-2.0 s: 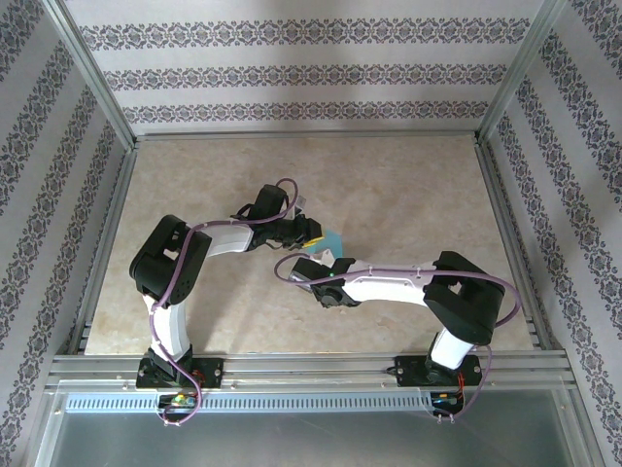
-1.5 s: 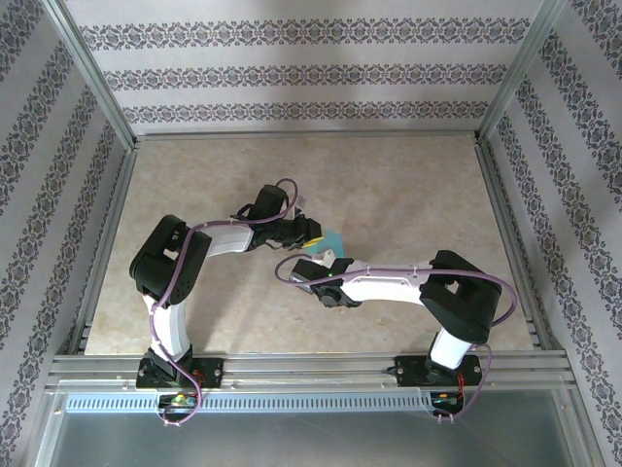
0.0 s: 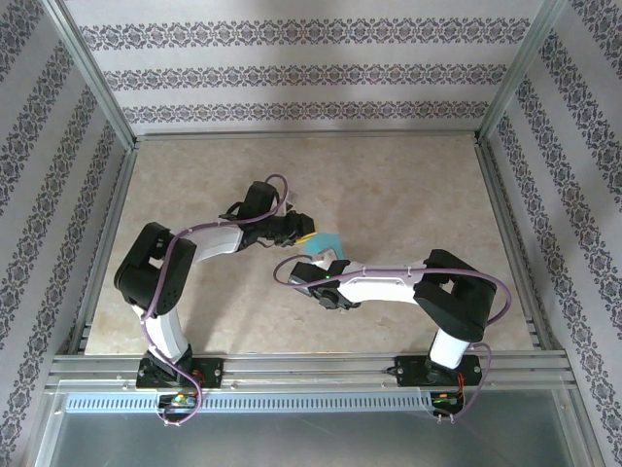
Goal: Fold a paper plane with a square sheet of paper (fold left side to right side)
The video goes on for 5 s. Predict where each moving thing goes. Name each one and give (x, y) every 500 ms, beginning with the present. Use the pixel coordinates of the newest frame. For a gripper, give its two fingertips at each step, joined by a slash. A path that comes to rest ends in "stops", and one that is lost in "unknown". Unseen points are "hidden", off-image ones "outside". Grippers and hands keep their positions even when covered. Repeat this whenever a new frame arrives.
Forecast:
robot's left gripper: (312, 234)/(317, 231) (286, 239)/(292, 235) (298, 264)/(304, 260) (323, 260)/(331, 257) stops
robot's right gripper: (342, 284)/(343, 284) (339, 288)/(339, 288) (334, 288)/(335, 288) (333, 288)/(334, 288) (333, 288)/(333, 288) (331, 285)/(336, 285) (335, 266)/(344, 269) (333, 274)/(335, 275) stops

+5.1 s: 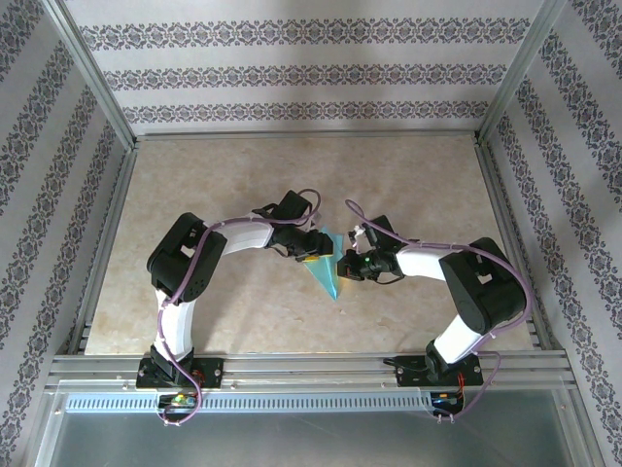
robot's left gripper: (319, 257)/(331, 254) (324, 242)/(325, 242) (330, 259)/(330, 259) stops
robot's right gripper: (337, 273)/(337, 274) (338, 273)/(338, 273) (337, 273)/(338, 273) (338, 273)/(338, 273) (341, 261)/(348, 263) (336, 282)/(336, 283) (329, 290)/(329, 290) stops

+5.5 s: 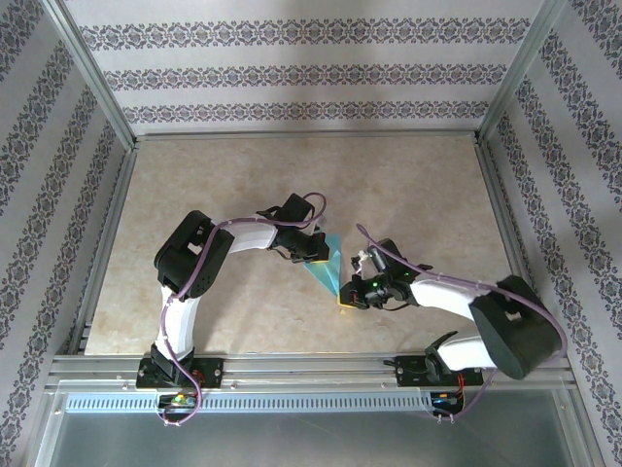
robot's left gripper: (327, 259)/(327, 259) (327, 259)/(327, 259) (327, 259)/(327, 259) (325, 257)/(326, 257) (332, 258)/(332, 257) (331, 258)/(331, 258) (326, 250)/(326, 250) (309, 224)/(309, 224) (312, 221)/(312, 221) (326, 248)/(326, 248) (326, 248)/(326, 248)
robot's right gripper: (338, 302)/(338, 302) (328, 279)/(329, 279) (333, 281)/(334, 281) (333, 282)/(334, 282) (333, 282)/(334, 283) (333, 283)/(334, 283) (332, 282)/(332, 282) (331, 281)/(332, 281) (332, 281)/(332, 281) (332, 281)/(333, 281) (331, 273)/(331, 274)

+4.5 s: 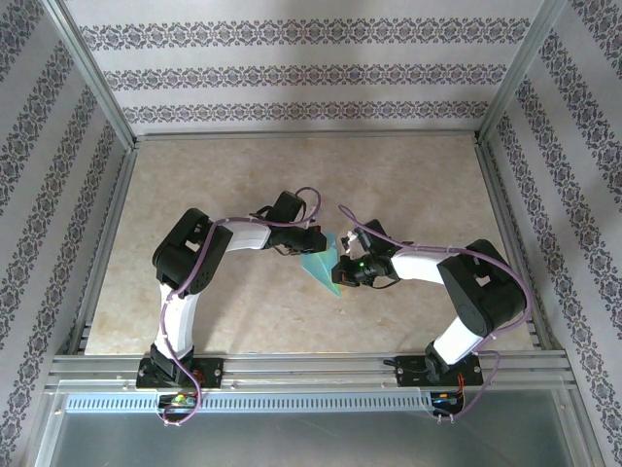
robot's left gripper: (326, 248)/(326, 248) (326, 248)/(326, 248) (326, 248)/(326, 248) (326, 247)/(327, 247) (327, 247)/(327, 247) (327, 246)/(327, 246) (327, 246)/(327, 246) (327, 246)/(327, 246) (325, 239)/(330, 238) (298, 234)/(306, 231) (288, 233)/(297, 228)
robot's right gripper: (332, 281)/(333, 281) (330, 271)/(330, 271) (322, 264)/(323, 264) (324, 265)/(324, 265) (330, 275)/(330, 275) (333, 280)/(334, 280) (334, 286)/(335, 286) (342, 293)/(343, 293) (347, 272)/(357, 275) (331, 264)/(340, 266) (333, 250)/(333, 250)

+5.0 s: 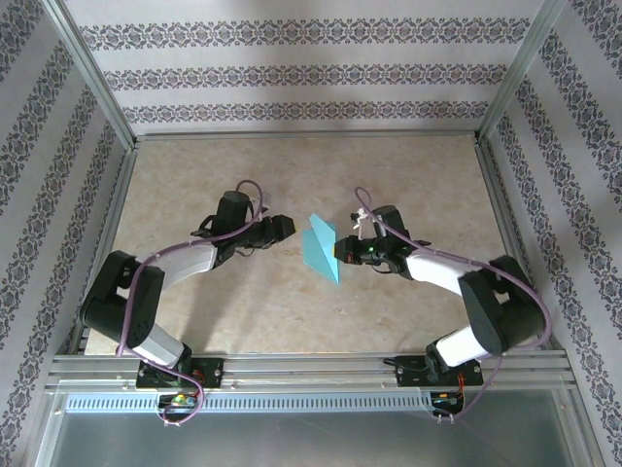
light blue paper: (322, 248) (321, 215) (313, 202) (311, 201) (310, 197) (312, 198) (313, 202) (315, 206) (320, 232) (326, 254) (327, 257)
robot's left gripper: (288, 234)/(297, 229) (296, 203)/(300, 200) (309, 198)/(312, 197) (310, 197)/(310, 197) (309, 194)/(309, 194) (311, 195)/(311, 195) (308, 195)/(310, 195) (249, 195)/(265, 195) (208, 205)/(231, 202) (212, 208)/(235, 204) (222, 211)/(246, 208)
robot's right gripper: (333, 251)/(333, 251) (340, 211)/(340, 211) (324, 214)/(324, 214) (322, 213)/(323, 213) (332, 216)/(343, 219) (317, 218)/(324, 220) (321, 214)/(322, 214) (325, 221)/(326, 221) (335, 236)/(336, 235) (328, 258)/(328, 257) (322, 272)/(330, 262)

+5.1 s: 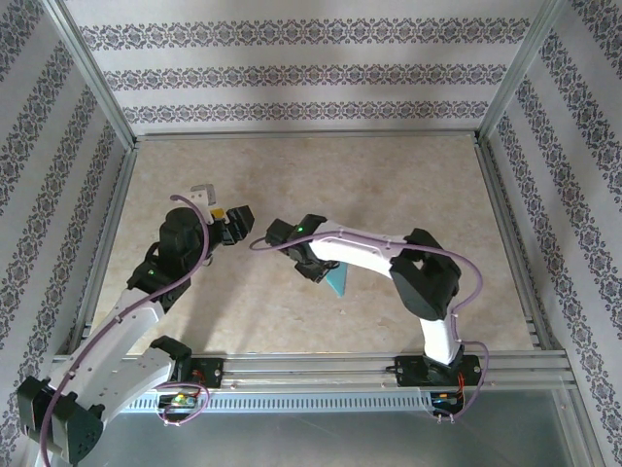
light blue paper: (328, 258) (328, 258) (329, 258) (330, 258) (322, 240) (321, 233) (323, 240) (323, 247) (322, 251) (329, 267) (331, 271)
robot's left gripper: (224, 211)/(248, 208) (247, 226)/(268, 221) (289, 251)/(304, 244) (313, 249)/(319, 245) (310, 228)/(310, 228) (310, 218)/(310, 218) (310, 225)/(310, 225) (309, 230)/(309, 230) (307, 235)/(308, 235) (280, 236)/(292, 239) (320, 275)/(334, 288)
robot's right gripper: (322, 270)/(332, 260) (337, 250)/(361, 245) (363, 233)/(388, 244) (375, 231)/(396, 245) (363, 239)/(382, 250) (326, 240)/(340, 243) (326, 232)/(334, 233) (327, 227)/(333, 228) (331, 225)/(331, 225) (337, 245)/(338, 246) (344, 248)/(345, 248)

